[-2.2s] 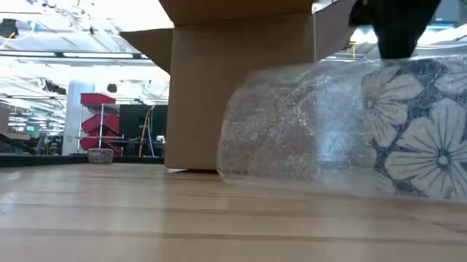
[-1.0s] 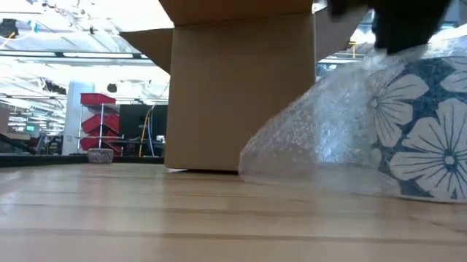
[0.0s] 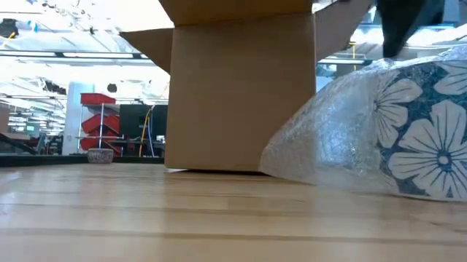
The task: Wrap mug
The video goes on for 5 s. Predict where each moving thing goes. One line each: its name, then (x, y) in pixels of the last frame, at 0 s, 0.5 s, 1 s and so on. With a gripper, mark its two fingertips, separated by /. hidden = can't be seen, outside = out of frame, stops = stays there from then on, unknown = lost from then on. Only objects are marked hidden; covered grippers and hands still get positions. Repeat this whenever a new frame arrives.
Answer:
blue floral mug: (428, 130) (431, 129) (436, 129) (439, 129) (439, 129) (439, 129) (444, 127) (447, 126) (447, 125) stops
clear bubble wrap: (381, 129) (388, 130) (388, 129) (388, 130) (372, 122) (372, 119) (389, 119) (394, 119) (394, 117) stops
right gripper: (387, 57)/(393, 56) (404, 122)/(411, 122) (416, 49)/(423, 48) (411, 119)/(418, 119) (423, 75)/(432, 75) (412, 73)/(423, 73) (423, 84)/(434, 84) (429, 90)/(440, 90) (431, 78)/(441, 78) (431, 62)/(441, 62) (426, 69)/(437, 69)

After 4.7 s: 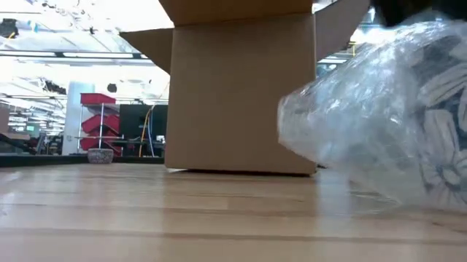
clear bubble wrap: (393, 115) (390, 115) (389, 114) (389, 113) (390, 113) (393, 116) (405, 113) (405, 113) (405, 115) (410, 112) (410, 112)
right gripper: (431, 55)/(441, 55) (422, 79)/(433, 79) (428, 82)/(438, 82) (428, 77)/(439, 77) (421, 61)/(434, 60) (411, 96)/(422, 96) (429, 76)/(440, 76) (438, 39)/(457, 39) (433, 101)/(444, 101) outside (449, 31)/(466, 31)

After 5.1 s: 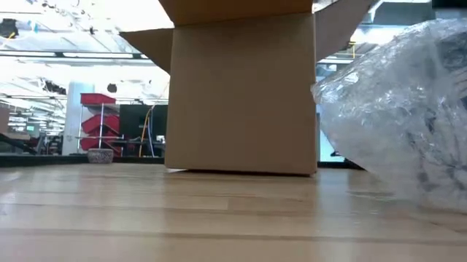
blue floral mug: (455, 119) (449, 118) (438, 47) hidden hidden hidden hidden hidden hidden hidden hidden
clear bubble wrap: (410, 112) (403, 114) (406, 48) (370, 20) (349, 3) hidden hidden hidden hidden hidden hidden
right gripper: (449, 31)/(466, 31) (434, 57)/(447, 58) outside outside outside outside outside outside outside outside outside

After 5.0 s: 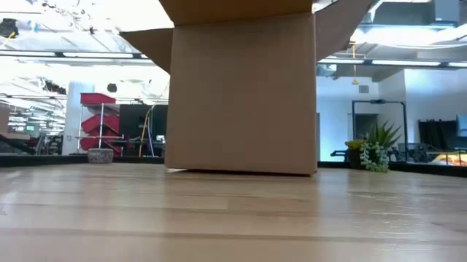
cardboard box: (242, 89) (242, 89) (238, 88) (231, 88) (225, 87) (222, 86) (220, 85) (217, 83) (217, 83) (218, 83) (221, 83)
left gripper: outside outside outside outside outside outside outside (46, 27)/(54, 12) (66, 76)/(71, 74) (117, 26)/(120, 23) (125, 18)/(128, 14)

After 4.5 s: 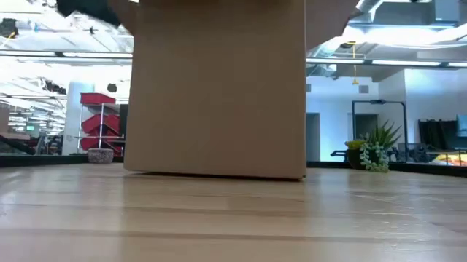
cardboard box: (218, 83) (221, 83) (224, 84) (230, 84) (250, 85) (266, 86) (266, 86) (263, 83) (259, 79) (260, 79) (255, 79)
left gripper: (117, 26)/(120, 23) (125, 18)/(128, 14) (132, 9)/(136, 6) outside outside outside outside outside outside outside outside

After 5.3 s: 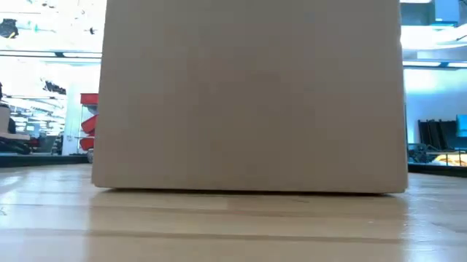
cardboard box: (252, 79) (225, 78) (223, 78) (223, 77) (223, 77) (209, 77) (194, 77) (204, 76) (204, 76) (237, 76) (245, 77)

